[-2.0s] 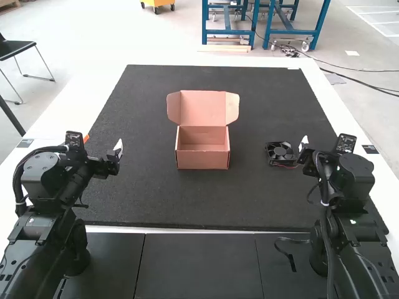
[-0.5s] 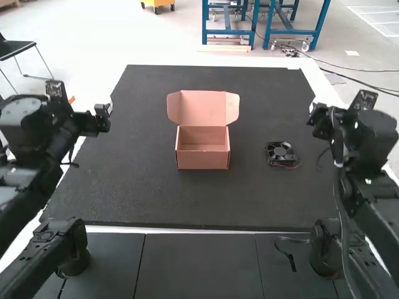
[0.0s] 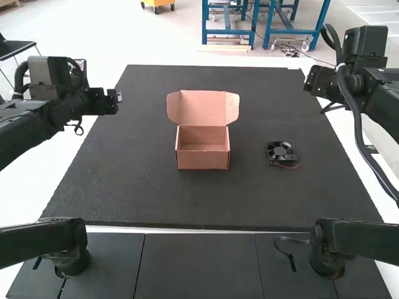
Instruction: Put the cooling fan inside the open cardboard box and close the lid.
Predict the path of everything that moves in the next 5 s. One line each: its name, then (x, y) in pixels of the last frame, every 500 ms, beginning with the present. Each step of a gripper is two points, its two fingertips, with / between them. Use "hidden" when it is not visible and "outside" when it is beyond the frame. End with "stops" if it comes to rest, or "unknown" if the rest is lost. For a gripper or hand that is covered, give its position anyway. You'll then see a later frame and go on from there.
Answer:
robot's left gripper: (88, 99)/(118, 97) (114, 107)/(140, 107) (128, 107)/(153, 109) (120, 106)/(145, 107) (121, 107)/(146, 108) (121, 107)/(146, 108) (121, 106)/(146, 107) (123, 108)/(148, 108) (128, 115)/(151, 116) stops
robot's right gripper: (310, 84)/(341, 91) (303, 132)/(332, 133) (303, 139)/(331, 138) (296, 142)/(322, 141) (295, 144)/(319, 144) (293, 142)/(316, 142) (291, 150)/(314, 151) (290, 152)/(313, 153) (291, 153)/(312, 154) (295, 151)/(299, 151) (296, 150)/(296, 150)

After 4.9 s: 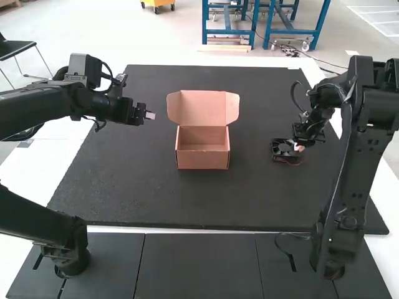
black cooling fan: (286, 151) (284, 140) (288, 111) (260, 112) (234, 119) (215, 127) (202, 123) (198, 124) (201, 129) (201, 133) (201, 137)
robot's left gripper: (129, 115)/(152, 116) (129, 114)/(152, 116) (126, 112)/(150, 114) (125, 114)/(149, 117) (124, 113)/(148, 115) (124, 114)/(148, 117) (126, 111)/(150, 114) (126, 109)/(150, 112) stops
robot's right gripper: (296, 150)/(296, 150) (297, 139)/(297, 139) (302, 113)/(302, 113) (289, 109)/(289, 109) (248, 123)/(248, 123) (228, 132)/(228, 132) (215, 124)/(215, 124) (207, 125)/(207, 125) (214, 127)/(214, 127) (216, 135)/(216, 135) (212, 136)/(212, 136)

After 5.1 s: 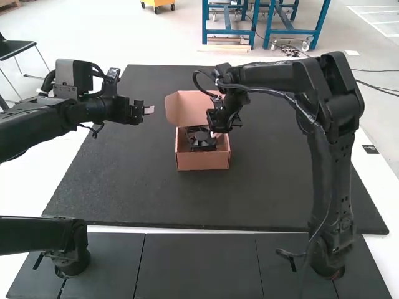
black cooling fan: (201, 138) (200, 149) stops
robot's left gripper: (126, 106)/(150, 108) (126, 104)/(150, 106) (124, 102)/(149, 104) (121, 101)/(147, 101) (125, 100)/(150, 101) (127, 101)/(152, 101) (132, 111)/(156, 112) (149, 112)/(172, 114) stops
robot's right gripper: (213, 137)/(213, 137) (212, 144)/(217, 143) (204, 124)/(225, 121) (224, 98)/(247, 94) (227, 109)/(248, 103) (229, 105)/(249, 99) (226, 105)/(245, 100) (226, 103)/(242, 99) (229, 104)/(235, 103) (230, 102)/(233, 102) (231, 104)/(231, 103)

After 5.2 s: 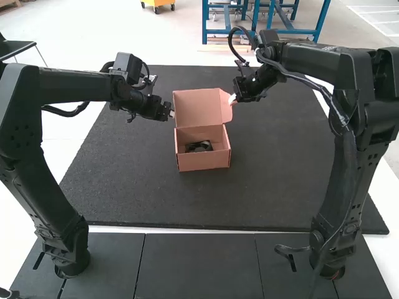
robot's left gripper: (148, 113)/(172, 115) (148, 113)/(171, 115) (148, 113)/(171, 116) (148, 118)/(171, 121) (151, 123)/(174, 126) (150, 121)/(173, 124) (150, 120)/(173, 124) (148, 119)/(171, 122) (135, 113)/(160, 116) (136, 94)/(161, 97) (149, 99)/(173, 102)
robot's right gripper: (231, 102)/(231, 102) (227, 102)/(227, 102) (224, 107)/(224, 107) (226, 114)/(226, 114) (228, 121)/(228, 121) (228, 126)/(228, 126) (233, 133)/(233, 133) (230, 138)/(238, 136) (226, 130)/(240, 127) (229, 90)/(248, 84) (240, 94)/(261, 91)

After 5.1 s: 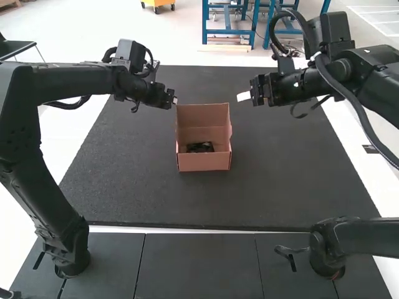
pink cardboard box: (203, 138) (203, 138) (203, 139) (203, 146) stops
robot's left gripper: (149, 98)/(173, 101) (154, 94)/(178, 97) (166, 100)/(190, 104) (163, 118)/(187, 122) (164, 134)/(186, 139) (166, 139)/(188, 144) (147, 97)/(171, 100) (122, 119)/(148, 122) (102, 130)/(129, 132) (90, 135)/(120, 138) (92, 140)/(121, 142)
robot's right gripper: (241, 98)/(263, 95) (242, 107)/(263, 104) (242, 110)/(263, 107) (242, 110)/(263, 107) (241, 104)/(263, 100) (241, 105)/(262, 102) (252, 86)/(278, 86) (296, 104)/(322, 110) (306, 127)/(332, 134) (303, 139)/(330, 144) (310, 142)/(339, 148)

